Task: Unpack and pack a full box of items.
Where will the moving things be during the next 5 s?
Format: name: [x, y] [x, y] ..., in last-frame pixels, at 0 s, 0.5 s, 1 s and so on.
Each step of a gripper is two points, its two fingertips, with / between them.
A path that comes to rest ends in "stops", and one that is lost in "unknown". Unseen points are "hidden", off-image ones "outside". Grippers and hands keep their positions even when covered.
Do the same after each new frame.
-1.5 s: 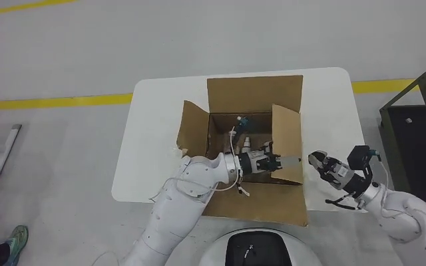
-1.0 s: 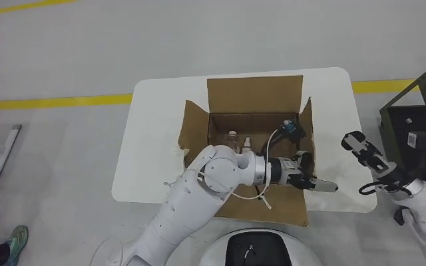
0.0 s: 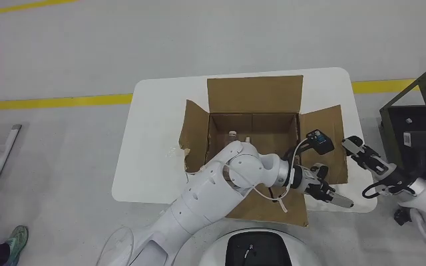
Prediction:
robot's left gripper: [324, 174]/[354, 209] [314, 159]/[344, 190] [303, 150]/[334, 176] [304, 150]/[334, 176] [251, 141]/[289, 155] [230, 146]/[266, 163] [229, 146]/[266, 163] [212, 140]/[247, 155] [214, 142]/[248, 157] [214, 144]/[247, 159] [213, 145]/[246, 160]

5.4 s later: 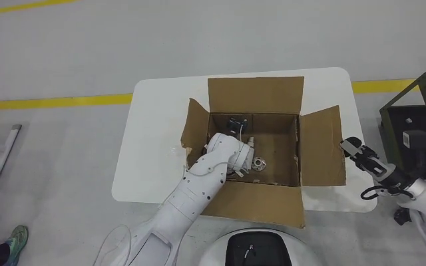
cardboard box: [256, 150] [261, 149] [268, 147] [276, 146] [276, 146] [274, 146] [272, 146] [273, 145] [284, 143] [290, 142] [281, 144]
clear plastic water bottle: hidden hidden [233, 119] [202, 110] [175, 124] [170, 132] [169, 138] [170, 145] [176, 157] [172, 161] [176, 162]
white spray bottle: [249, 154] [252, 154] [256, 154] [263, 154] [262, 154] [261, 154] [259, 154] [259, 154] [269, 151] [273, 150] [267, 151]
round metal flange: [258, 164] [262, 163] [267, 163] [275, 162] [275, 162] [273, 162] [272, 162] [272, 162] [281, 159] [286, 158] [279, 159]
robot's left gripper: [216, 147]/[242, 159] [227, 140]/[244, 147] [222, 118]/[243, 125] [186, 101]/[209, 103] [155, 119]/[176, 119] [162, 137]/[181, 138] [162, 137]/[181, 138] [159, 144]/[177, 147] [170, 155]/[186, 159] [163, 158]/[179, 160] [162, 158]/[186, 161]
robot's right gripper: [340, 142]/[340, 142] [344, 141]/[344, 141] [355, 135]/[355, 135] [364, 131]/[364, 131] [363, 131]/[363, 131] [358, 136]/[358, 136] [357, 136]/[357, 136] [363, 129]/[363, 129] [379, 126]/[379, 126] [381, 130]/[381, 130] [371, 134]/[371, 134]

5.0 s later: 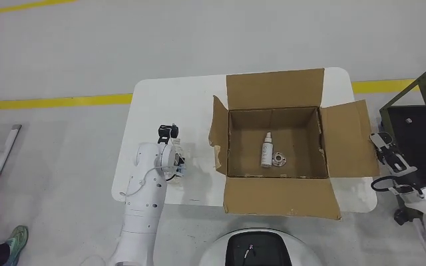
robot's left gripper: [162, 158]/[186, 161] [159, 153]/[193, 157] [153, 142]/[190, 145] stops
robot's right gripper: [371, 134]/[371, 134] [376, 128]/[378, 129] [376, 133]/[384, 114] [308, 134]/[312, 131] [305, 130]/[306, 130] [293, 133]/[294, 133] [291, 131]/[291, 130] [274, 140]/[274, 139] [271, 140]/[275, 139] [264, 148]/[281, 145] [260, 150]/[276, 148]

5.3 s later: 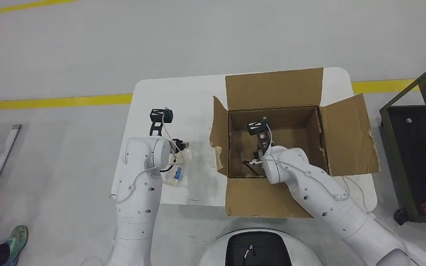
white spray bottle: [266, 151] [266, 151] [266, 150] [267, 135] [282, 122] [300, 103] [366, 59] [374, 68] [399, 116] [391, 144] [372, 166]
robot's right gripper: [256, 151]/[271, 147] [255, 154]/[272, 150] [259, 152]/[268, 150] [261, 135]/[271, 133] [275, 119]/[285, 116] [287, 95]/[299, 92] [360, 54]/[372, 53] [386, 43]/[399, 43] [418, 100]/outside [370, 157]/[382, 155] [362, 164]/[373, 162]

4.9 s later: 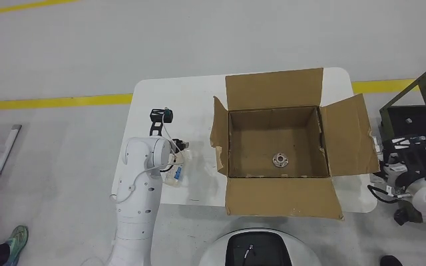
white spray bottle: [377, 162] [352, 186] [346, 186] [346, 186] [345, 188] [345, 188] hidden hidden hidden hidden hidden
robot's right gripper: [368, 157]/[380, 156] [347, 183]/[358, 182] [341, 181]/[351, 180] [337, 181]/[354, 180] [369, 152]/[389, 153] [350, 132]/[351, 132] [307, 150]/[307, 149] [296, 146]/[296, 145] [280, 146]/[281, 146] [267, 157]/[296, 141] [266, 163]/[300, 143]

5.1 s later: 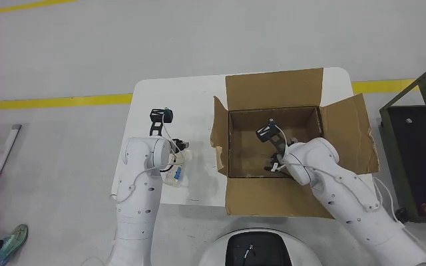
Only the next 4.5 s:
round metal flange: hidden hidden hidden hidden hidden [279, 130] [294, 111] [344, 68] [403, 104] [400, 141]
robot's right gripper: [266, 164]/[299, 144] [273, 160]/[290, 151] [273, 163]/[289, 155] [273, 164]/[287, 156] [276, 159]/[282, 156] [277, 122]/[284, 119] [290, 111]/[298, 108] [341, 67]/[350, 65] [417, 88]/outside [396, 146]/[405, 147]

